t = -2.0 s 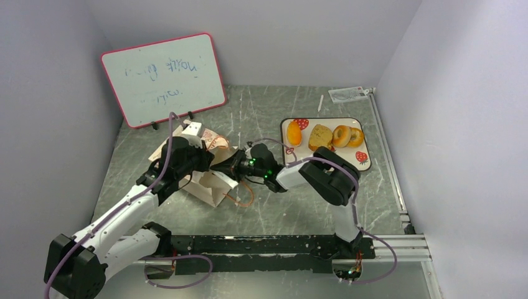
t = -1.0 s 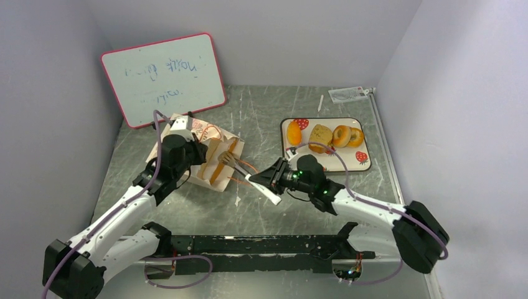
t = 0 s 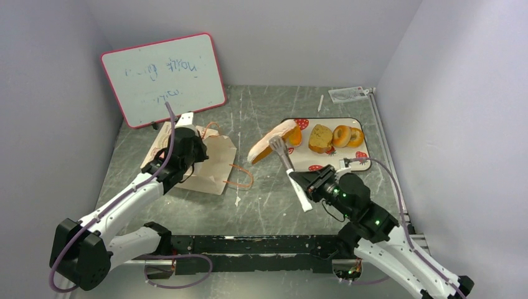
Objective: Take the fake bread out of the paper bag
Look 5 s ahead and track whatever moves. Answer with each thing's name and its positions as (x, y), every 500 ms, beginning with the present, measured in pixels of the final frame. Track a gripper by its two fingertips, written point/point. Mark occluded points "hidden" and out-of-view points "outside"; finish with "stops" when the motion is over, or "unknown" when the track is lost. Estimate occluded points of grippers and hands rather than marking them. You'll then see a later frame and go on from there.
paper bag with orange handles: (193, 159) (197, 157) (200, 157) (203, 155) (206, 154) (207, 154) (208, 155) (209, 156) (211, 159) (217, 162) (224, 168)
long fake bread loaf: (272, 141) (306, 145) (313, 148) (314, 156) (313, 159) stops
metal tongs with white handles: (290, 173) (315, 175) (319, 175) (318, 179) stops
robot's left gripper: (206, 147)/(206, 147) (208, 143)/(208, 143) (211, 143)/(211, 143) (213, 142)/(214, 142) (215, 139)/(216, 139) (216, 139)/(217, 139) (217, 138)/(218, 138) (217, 139)/(217, 139) (218, 143)/(219, 143) (220, 144)/(220, 144) (230, 157)/(230, 158)
robot's right gripper: (292, 174)/(293, 177) (315, 176)/(316, 180) (320, 176)/(320, 180) (319, 179)/(318, 183) (317, 181)/(316, 185) (318, 181)/(317, 185) (319, 180)/(317, 188) (320, 180)/(318, 188) (321, 183)/(320, 191) (324, 181)/(324, 189) (318, 182)/(320, 189)

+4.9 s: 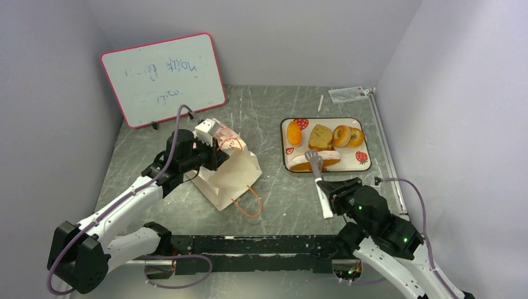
paper bag with orange handles: (224, 167) (228, 174) (224, 169) (239, 127) (236, 150) (236, 136) (224, 142) (222, 139) (221, 137) (217, 136) (211, 138)
metal tongs with white handles: (319, 183) (308, 182) (291, 187) (287, 177) (279, 167) (270, 160) (265, 161) stops
robot's left gripper: (229, 156)/(229, 156) (232, 165)/(232, 165) (228, 160)/(229, 160) (222, 115)/(222, 115) (219, 134)/(220, 134) (215, 123)/(216, 123) (204, 133)/(204, 133) (205, 125)/(205, 124) (205, 124)/(209, 119) (199, 131)/(207, 118) (185, 129)/(196, 114)
robot's right gripper: (320, 182)/(321, 189) (308, 182)/(311, 188) (290, 186)/(294, 189) (284, 176)/(289, 178) (277, 168)/(282, 168) (268, 161)/(272, 161) (260, 162)/(265, 162) (258, 162)/(268, 163) (257, 163)/(270, 164) (252, 158)/(271, 158) (252, 156)/(271, 156)

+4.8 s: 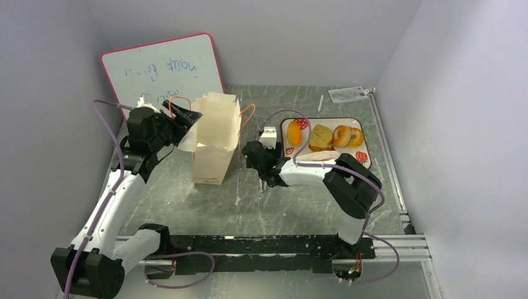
paper bag with orange handles: (213, 137) (208, 139) (204, 140) (202, 140) (201, 139) (201, 138) stops
robot's left gripper: (190, 128)/(200, 114) (182, 139)/(195, 123) (182, 143)/(194, 128) (181, 143)/(193, 128) (181, 143)/(192, 128) (180, 144)/(191, 128) (178, 144)/(189, 128) (178, 144)/(188, 129) (176, 142)/(187, 127) (182, 136)/(190, 120) (184, 131)/(189, 112)
robot's right gripper: (253, 157)/(271, 157) (251, 153)/(270, 153) (250, 146)/(270, 147) (237, 158)/(257, 159) (222, 159)/(243, 160) (215, 147)/(235, 149) (217, 142)/(236, 144) (215, 134)/(234, 137) (217, 133)/(224, 133) (223, 130)/(227, 130) (228, 130)/(232, 130)

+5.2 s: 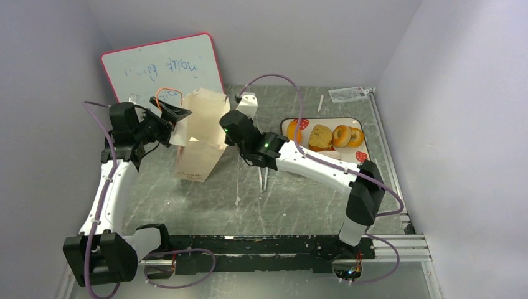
paper bag with orange handles: (200, 134) (200, 134) (197, 134) (199, 134) (200, 134) (204, 134) (213, 135) (210, 136) stops
robot's left gripper: (183, 131)/(190, 112) (181, 138)/(194, 122) (181, 132)/(194, 120) (183, 129)/(198, 121) (185, 124)/(200, 119) (181, 113)/(197, 108) (179, 109)/(194, 103) (178, 105)/(194, 99) (176, 116)/(193, 108) (168, 116)/(187, 107) (156, 119)/(176, 108)
robot's right gripper: (228, 128)/(232, 128) (226, 123)/(230, 123) (224, 120)/(227, 120) (222, 116)/(225, 116) (221, 114)/(224, 114) (228, 108)/(230, 108) (231, 101)/(233, 102) (229, 103)/(234, 103) (226, 110)/(239, 110) (227, 109)/(243, 110) (230, 110)/(247, 110)

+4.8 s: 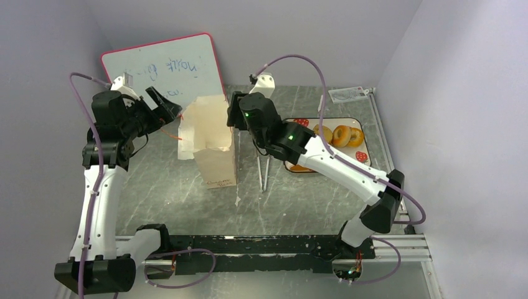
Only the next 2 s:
robot's left gripper: (160, 117)/(180, 107) (135, 119)/(157, 104) (95, 116)/(119, 95) (104, 150)/(123, 130) (119, 152)/(140, 138)
robot's right gripper: (229, 109)/(245, 110) (235, 112)/(253, 112) (284, 100)/(304, 104) (331, 108)/(355, 115) (347, 123)/(369, 136)

